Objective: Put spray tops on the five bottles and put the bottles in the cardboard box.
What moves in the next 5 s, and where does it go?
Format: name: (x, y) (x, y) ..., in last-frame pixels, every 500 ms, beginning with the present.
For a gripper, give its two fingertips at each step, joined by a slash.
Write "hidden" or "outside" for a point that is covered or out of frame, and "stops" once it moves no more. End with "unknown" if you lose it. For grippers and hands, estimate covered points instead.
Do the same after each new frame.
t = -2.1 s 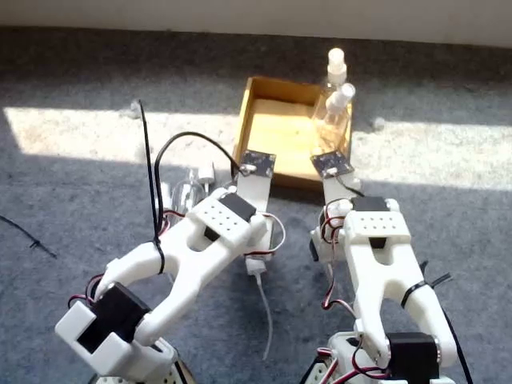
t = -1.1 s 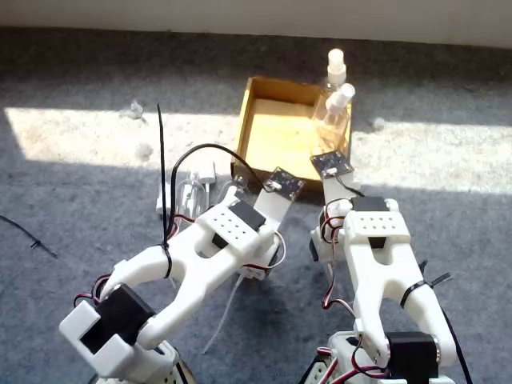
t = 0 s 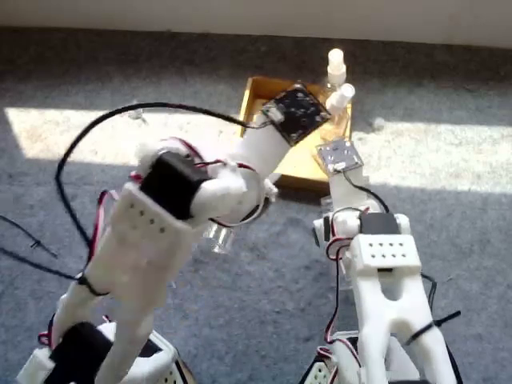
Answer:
white spray top with tube: (216, 192) (198, 124) (186, 77) (222, 82) (236, 98) (251, 114) (263, 118) (279, 166) (279, 183) (278, 191) (283, 189)
clear plastic bottle: (342, 243) (294, 197) (270, 210) (273, 207) (273, 209) (273, 211) (281, 208) (282, 209) (282, 209) (283, 208) (287, 205)
left gripper: (218, 172)/(237, 185) (186, 98)/(220, 108) (164, 56)/(198, 54) (202, 58)/(234, 60) (216, 71)/(248, 74) (230, 84)/(263, 88) (246, 90)/(278, 95) (266, 138)/(293, 145) (267, 164)/(292, 173) (262, 173)/(289, 185) (242, 174)/(274, 187)
right gripper: (326, 234)/(361, 230) (270, 186)/(306, 178) (246, 207)/(282, 188) (242, 200)/(277, 174) (243, 200)/(277, 179) (245, 201)/(277, 183) (255, 198)/(287, 180) (256, 199)/(290, 182) (256, 199)/(289, 181) (257, 198)/(289, 180) (261, 194)/(294, 177)

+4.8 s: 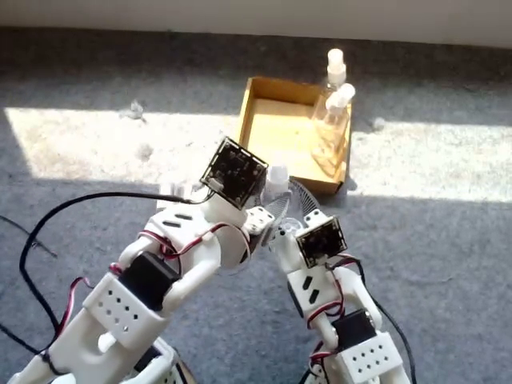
white spray top with tube: (279, 192) (288, 183) (297, 175) (325, 137) (343, 108) (338, 118) (336, 119) (335, 120) (337, 119) stops
clear plastic bottle: (284, 208) (292, 201) (299, 194) (322, 160) (336, 134) (331, 142) stops
left gripper: (259, 178)/(290, 192) (217, 169)/(250, 179) (176, 160)/(209, 166) (164, 166)/(197, 170) (162, 171)/(194, 174) stops
right gripper: (258, 198)/(290, 179) (265, 190)/(300, 173) (273, 182)/(310, 167) (300, 146)/(338, 140) (316, 117)/(356, 116) (313, 125)/(350, 125) (311, 129)/(348, 128) (310, 131)/(347, 130) (311, 131)/(350, 130) stops

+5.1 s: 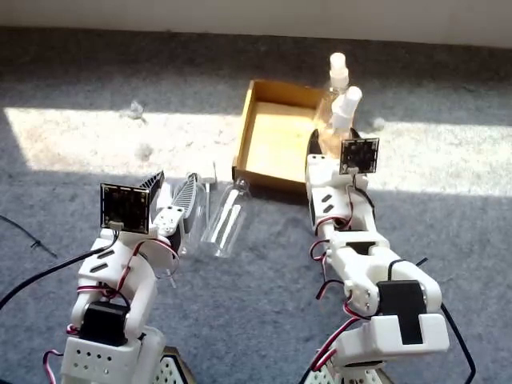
white spray top with tube: (341, 121) (339, 131) (337, 139) (340, 137) hidden hidden hidden (333, 144) stops
clear plastic bottle: (333, 146) (329, 153) (327, 158) (328, 157) hidden hidden hidden (326, 162) stops
clear plastic bottle: (228, 219) (227, 219) (226, 219) (226, 219) (226, 219) (226, 219) (226, 219) (226, 219) (226, 219) (230, 220) (237, 241)
left gripper: (162, 171)/(194, 174) (162, 171)/(194, 174) (162, 171)/(194, 173) (162, 170)/(194, 173) (154, 170)/(186, 171) (144, 169)/(176, 169) (133, 169)/(166, 168) (67, 223)/(104, 219) (54, 240)/(92, 237) stops
right gripper: (315, 130)/(354, 129) (314, 130)/(354, 128) (313, 130)/(355, 127) (317, 126)/(363, 121) (309, 118)/(359, 112) (299, 109)/(351, 102) (288, 99)/(344, 92) (236, 168)/(280, 158) (214, 200)/(252, 195) (218, 211)/(251, 211) (222, 227)/(255, 224)

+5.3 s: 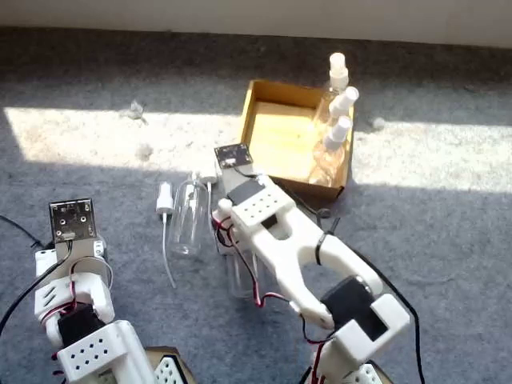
clear plastic bottle: (242, 257) (252, 256) (263, 255) (271, 254) (272, 254) (274, 255) (278, 254) (281, 251) (281, 247) stops
left gripper: (54, 242)/(93, 238) (54, 242)/(93, 238) (54, 242)/(93, 238) (54, 242)/(93, 238) (54, 242)/(92, 238) (54, 242)/(92, 238) (63, 239)/(100, 239) (92, 224)/(127, 227) (133, 193)/(165, 196) (174, 162)/(202, 166) (183, 165)/(207, 169)
right gripper: (223, 237)/(257, 231) (231, 239)/(264, 230) (240, 242)/(272, 229) (246, 244)/(278, 229) (248, 244)/(279, 229) (251, 245)/(282, 231) (255, 245)/(287, 231) (259, 243)/(291, 227) (257, 241)/(290, 224) stops

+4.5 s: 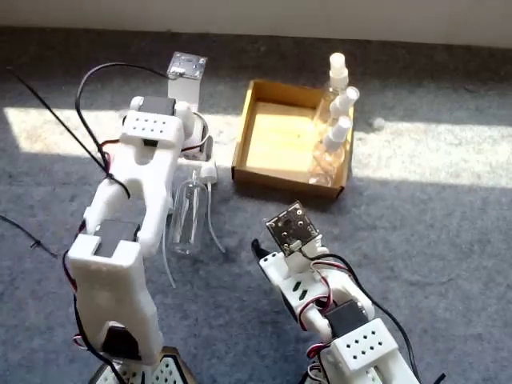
white spray top with tube: (211, 198) (206, 198) (202, 198) (194, 185) (184, 170) (184, 183) (191, 183) (211, 142) (214, 140) (238, 162) (253, 188)
clear plastic bottle: (280, 243) (280, 243) (280, 243) (263, 238) (241, 231) (229, 227) (243, 219) (246, 218) (247, 217) (247, 217) (261, 214)
left gripper: (174, 162)/(202, 166) (183, 165)/(207, 169) (192, 167)/(212, 171) (184, 156)/(208, 161) (172, 142)/(201, 147) (160, 150)/(200, 155) (163, 151)/(207, 156) (191, 108)/(227, 113) (197, 105)/(229, 109) (227, 132)/(258, 139) (236, 160)/(267, 169)
right gripper: (255, 239)/(288, 221) (255, 239)/(288, 221) (255, 239)/(288, 221) (239, 236)/(268, 216) (218, 232)/(243, 209) (205, 229)/(229, 204) (218, 217)/(243, 194) (222, 214)/(248, 191) (222, 214)/(248, 191) (222, 214)/(248, 190) (234, 205)/(266, 179)

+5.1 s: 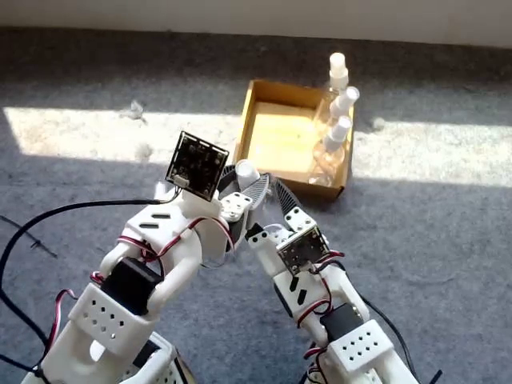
white spray top with tube: (255, 193) (253, 183) (253, 185) (253, 187) (253, 189) (253, 190) (254, 193) (255, 175) (258, 129) (261, 83) (263, 69)
clear plastic bottle: (264, 213) (261, 210) (261, 210) (261, 210) (261, 210) (261, 211) (262, 213) (261, 195) (261, 150) (261, 104) (261, 91)
left gripper: (237, 166)/(268, 174) (238, 155)/(269, 165) (223, 149)/(257, 158) (209, 143)/(244, 152) (194, 138)/(232, 146) (203, 140)/(240, 151) (196, 141)/(234, 152) (161, 146)/(199, 150) (161, 164)/(198, 170) (160, 183)/(197, 190) (160, 190)/(196, 198)
right gripper: (237, 203)/(270, 176) (234, 200)/(266, 175) (234, 199)/(264, 175) (234, 198)/(262, 175) (234, 197)/(261, 174) (234, 198)/(262, 176) (234, 200)/(263, 178) (235, 181)/(265, 161) (238, 134)/(270, 119) (241, 88)/(274, 77) (243, 74)/(276, 66)

